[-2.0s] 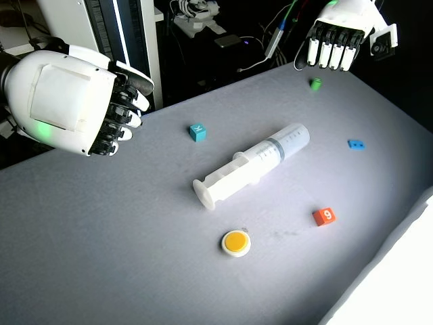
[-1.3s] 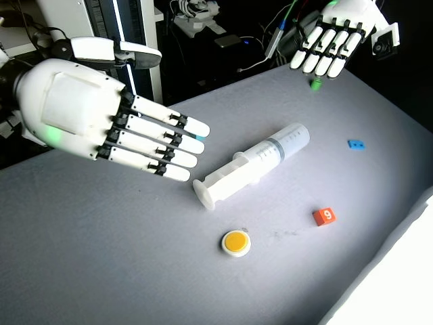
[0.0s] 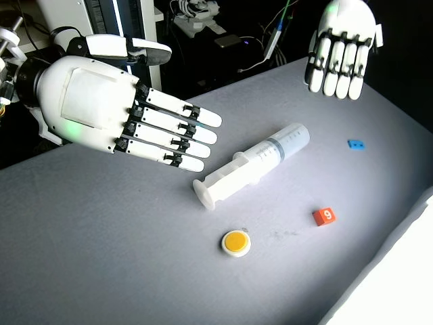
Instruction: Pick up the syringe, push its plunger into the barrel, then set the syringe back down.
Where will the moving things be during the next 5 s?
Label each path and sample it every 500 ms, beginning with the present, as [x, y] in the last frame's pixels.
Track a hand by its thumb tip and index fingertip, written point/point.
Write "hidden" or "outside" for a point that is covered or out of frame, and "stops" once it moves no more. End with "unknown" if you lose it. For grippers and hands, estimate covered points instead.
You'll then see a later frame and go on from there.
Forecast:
large translucent plastic syringe: [252, 165] [252, 165] [252, 165] [252, 165] [252, 165] [252, 165] [252, 166] [253, 168] [253, 167] [253, 153] [256, 139]
left robot hand: [169, 53]/[219, 122] [169, 52]/[220, 120] [170, 51]/[221, 118] [170, 50]/[221, 116] [170, 49]/[222, 114] [170, 48]/[222, 113] [170, 48]/[223, 113] [170, 48]/[223, 113] [171, 48]/[223, 114] [175, 48]/[227, 117] [185, 43]/[235, 121]
right robot hand: [308, 80]/[314, 90] [293, 86]/[314, 109] [277, 91]/[315, 127] [264, 98]/[313, 144] [259, 108]/[301, 154] [254, 117]/[289, 165] [254, 127]/[283, 170] [256, 137]/[279, 174] [257, 141]/[276, 175] [254, 125]/[274, 161] [254, 110]/[274, 148]

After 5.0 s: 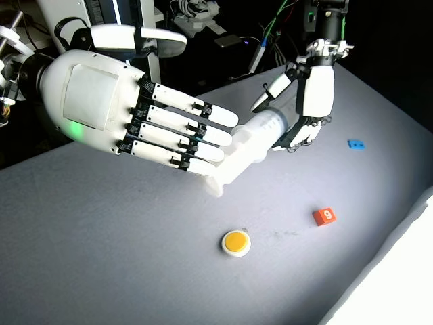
large translucent plastic syringe: [256, 139] [259, 128] [256, 121] [263, 118] [273, 114] [283, 109] [288, 108] [285, 112] [282, 119] [279, 133] [276, 137]
left robot hand: [185, 43]/[235, 121] [215, 55]/[248, 160] [225, 64]/[248, 167] [234, 56]/[256, 158] [246, 46]/[268, 140] [257, 36]/[280, 121] [260, 28]/[286, 111] [250, 25]/[284, 113] [234, 41]/[269, 132] [207, 96]/[239, 177] [207, 89]/[244, 155]
right robot hand: [254, 110]/[274, 148] [257, 98]/[280, 141] [254, 94]/[278, 138] [258, 94]/[280, 136] [261, 93]/[281, 134] [265, 92]/[282, 132] [266, 92]/[282, 132] [264, 94]/[280, 135] [263, 102]/[281, 141] [268, 118]/[283, 152] [261, 123]/[275, 157]

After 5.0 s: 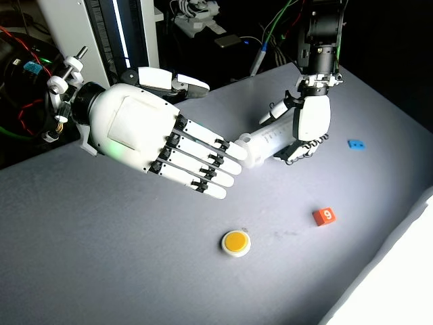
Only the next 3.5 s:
large translucent plastic syringe: [276, 137] [271, 155] stops
left robot hand: [207, 89]/[244, 155] [208, 87]/[246, 150] [208, 87]/[246, 150] [206, 89]/[229, 147] [200, 110]/[198, 130] [196, 112]/[191, 124] [196, 112]/[194, 124] [191, 108]/[190, 119]
right robot hand: [261, 123]/[275, 157] [255, 140]/[290, 179] [258, 130]/[312, 180] [275, 110]/[319, 142] [279, 78]/[296, 78] [287, 62]/[297, 56] [283, 54]/[293, 46] [273, 51]/[281, 42]

